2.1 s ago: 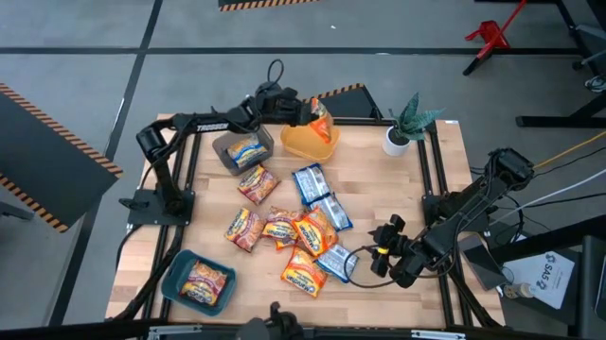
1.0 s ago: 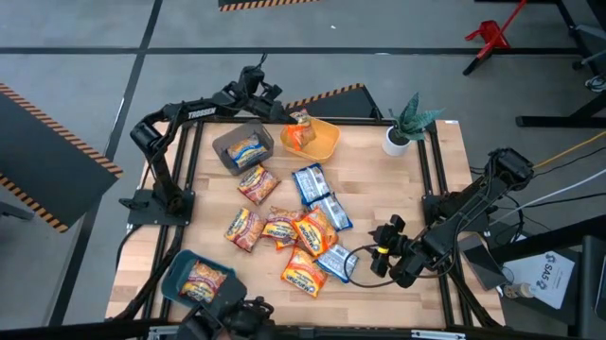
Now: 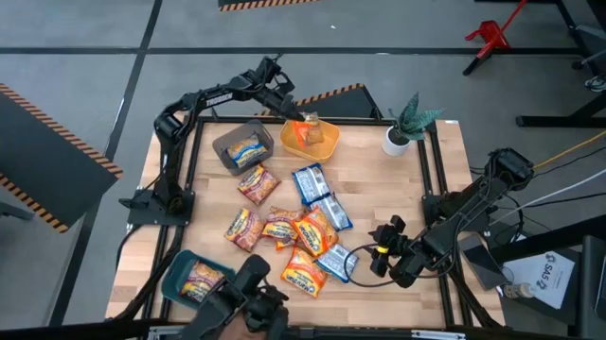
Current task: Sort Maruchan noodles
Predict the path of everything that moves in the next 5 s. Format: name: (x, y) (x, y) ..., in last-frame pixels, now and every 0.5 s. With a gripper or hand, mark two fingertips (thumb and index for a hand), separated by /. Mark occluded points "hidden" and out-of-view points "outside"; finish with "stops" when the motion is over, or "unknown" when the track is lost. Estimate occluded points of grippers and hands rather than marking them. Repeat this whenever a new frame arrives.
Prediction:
hand on the left: (239, 315)/(262, 318) (239, 313)/(265, 322) (240, 311)/(268, 325) outside outside outside outside (259, 316)/(272, 326) (269, 317)/(279, 328) outside outside
robot's left gripper: (305, 121)/(305, 121) (304, 124)/(305, 124) (304, 123)/(306, 122) (301, 124)/(304, 125) (312, 156)/(312, 156) (311, 157)/(311, 157) (302, 146)/(302, 146) (296, 129)/(296, 129) (306, 129)/(306, 129) (304, 126)/(304, 126) (308, 137)/(308, 137)

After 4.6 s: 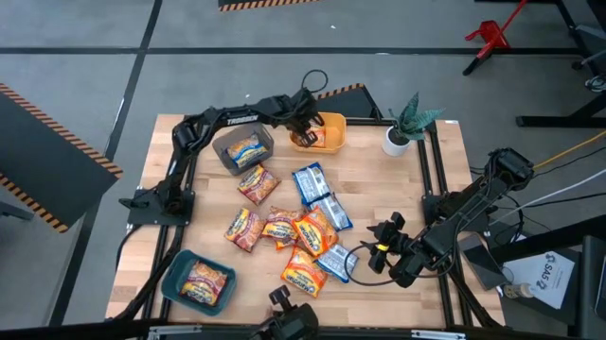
blue noodle packet: (330, 214) (330, 214) (330, 214) (330, 214) (330, 214) (330, 214) (336, 207) (338, 200) stops
blue noodle packet: (336, 261) (336, 261) (336, 261) (336, 261) (336, 261) (336, 261) (346, 257) hidden (347, 257) stops
robot's left gripper: (308, 127)/(308, 127) (309, 139)/(309, 139) (309, 142)/(309, 142) (273, 200)/(273, 200) (268, 241)/(268, 241) (272, 236)/(272, 236) (276, 227)/(276, 227) (277, 225)/(277, 225) (283, 227)/(284, 229) (288, 217)/(289, 223) (300, 217)/(301, 220)
robot's right gripper: (360, 242)/(367, 230) (360, 241)/(367, 229) (356, 243)/(362, 230) (331, 249)/(333, 234) (312, 260)/(314, 237) (303, 257)/(308, 237) (321, 240)/(332, 223) (326, 231)/(328, 227) (322, 233)/(323, 233) (324, 234)/(324, 234) (325, 238)/(325, 238)

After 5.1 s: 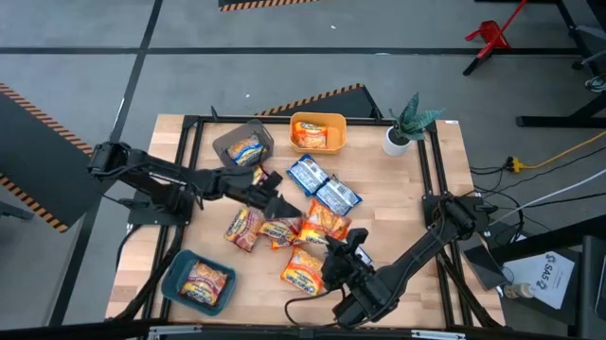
orange noodle packet: (323, 223) (318, 223) (313, 222) (308, 220) (305, 216) (303, 213) (304, 196) (305, 149) (308, 125) stops
robot's left gripper: (301, 213)/(301, 215) (300, 211)/(300, 214) (300, 213)/(300, 215) (300, 212)/(301, 215) (300, 211)/(301, 214) (300, 210)/(301, 211) (302, 197)/(303, 199) (293, 134)/(295, 134) (312, 113)/(315, 112) (311, 122)/(315, 120) (306, 118)/(311, 117)
robot's right gripper: (325, 237)/(325, 237) (323, 235)/(323, 235) (316, 235)/(316, 235) (309, 229)/(309, 229) (303, 222)/(303, 222) (301, 229)/(302, 225) (305, 248)/(309, 235) (343, 261)/(350, 249) stops

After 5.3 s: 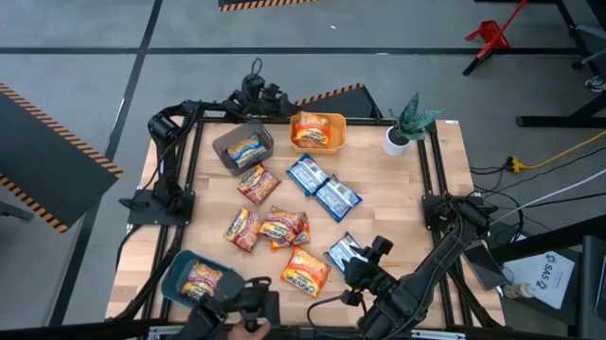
robot's left gripper: (298, 113)/(302, 110) (291, 90)/(291, 88) (255, 88)/(246, 93) (238, 94)/(227, 101) (242, 105)/(232, 111) (235, 107)/(225, 116) (237, 108)/(227, 116) (240, 110)/(232, 118) (242, 108)/(234, 115) (246, 115)/(242, 119) (247, 116)/(243, 121)
robot's right gripper: (342, 258)/(349, 247) (323, 210)/(331, 200) (340, 130)/(340, 130) (308, 131)/(309, 131) (296, 109)/(296, 109) (316, 113)/(316, 113) (307, 124)/(307, 124) (301, 126)/(301, 126) (303, 121)/(303, 121) stops

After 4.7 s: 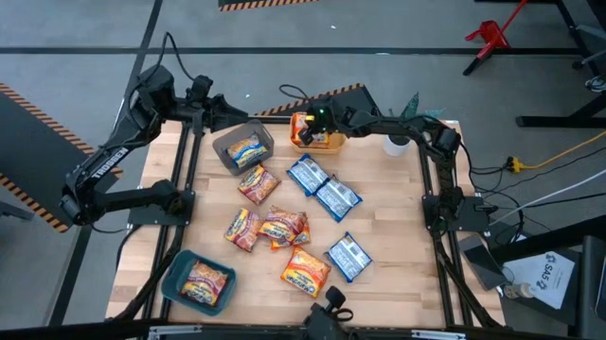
robot's left gripper: (246, 115)/(242, 120) (247, 121)/(244, 127) (245, 168)/(248, 176) (264, 208)/(264, 213) (268, 232)/(267, 239) (292, 243)/(291, 253) (265, 234)/(267, 247) (265, 228)/(269, 236) (264, 223)/(269, 228) stops
robot's right gripper: (306, 120)/(306, 120) (301, 120)/(301, 120) (305, 111)/(305, 111) (356, 190)/(356, 190) (344, 262)/(346, 250) (353, 278)/(355, 265) (347, 265)/(350, 253) (318, 237)/(322, 225) (310, 231)/(313, 220) (308, 232)/(311, 221) (298, 228)/(302, 217)

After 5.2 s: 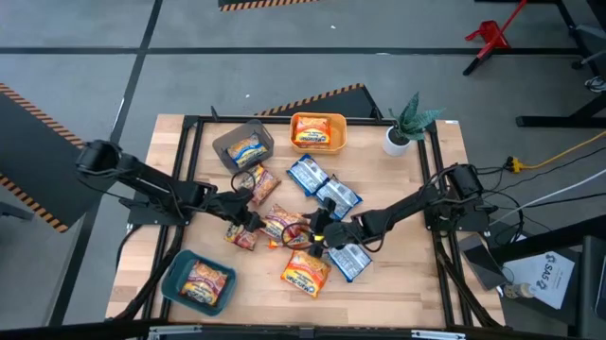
maroon noodle packet: (281, 225) (282, 225) (283, 224) (284, 224) (285, 223) (286, 223) (280, 230) (261, 251) (234, 267) (207, 267) (180, 267)
robot's left gripper: (260, 222)/(266, 226) (263, 224)/(269, 227) (260, 225)/(267, 228) (267, 225)/(272, 227) (275, 228)/(280, 229) (277, 225)/(280, 226) (275, 231)/(277, 231) (250, 254)/(250, 254) (224, 256)/(226, 260) (199, 268)/(204, 272) (173, 267)/(179, 271)
robot's right gripper: (298, 228)/(302, 217) (298, 228)/(302, 217) (297, 229)/(301, 219) (298, 229)/(301, 219) (295, 230)/(299, 220) (295, 231)/(298, 220) (302, 235)/(305, 223) (312, 237)/(316, 225) stops

